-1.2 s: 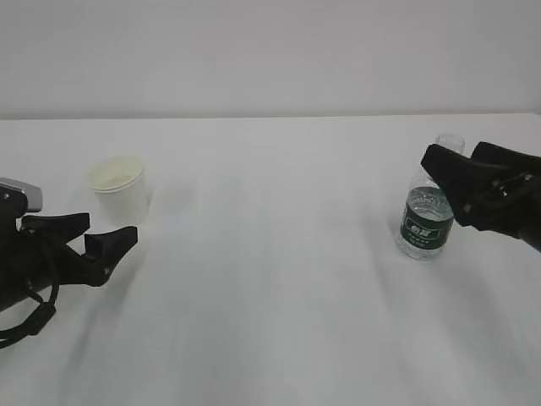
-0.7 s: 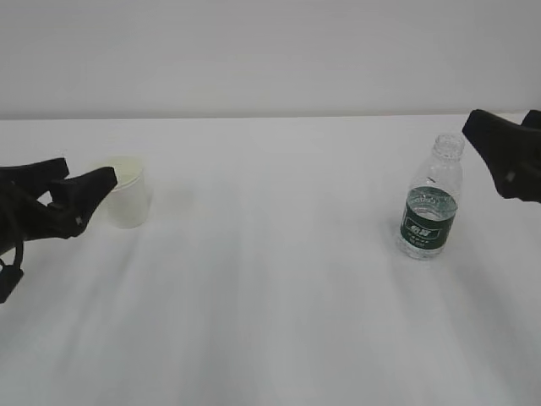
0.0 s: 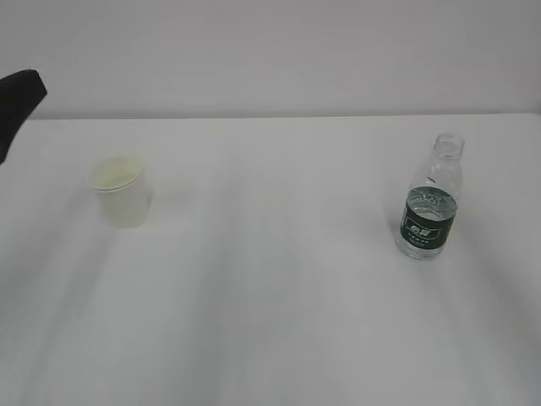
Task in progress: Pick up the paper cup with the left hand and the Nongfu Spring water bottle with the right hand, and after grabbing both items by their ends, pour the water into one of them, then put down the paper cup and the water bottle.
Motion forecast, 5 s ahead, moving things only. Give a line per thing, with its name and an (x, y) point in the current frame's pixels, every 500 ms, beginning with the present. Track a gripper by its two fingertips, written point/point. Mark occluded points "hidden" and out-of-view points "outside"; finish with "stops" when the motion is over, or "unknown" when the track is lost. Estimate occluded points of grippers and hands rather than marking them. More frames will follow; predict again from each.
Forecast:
robot's left gripper: outside/(23, 67) outside outside stops

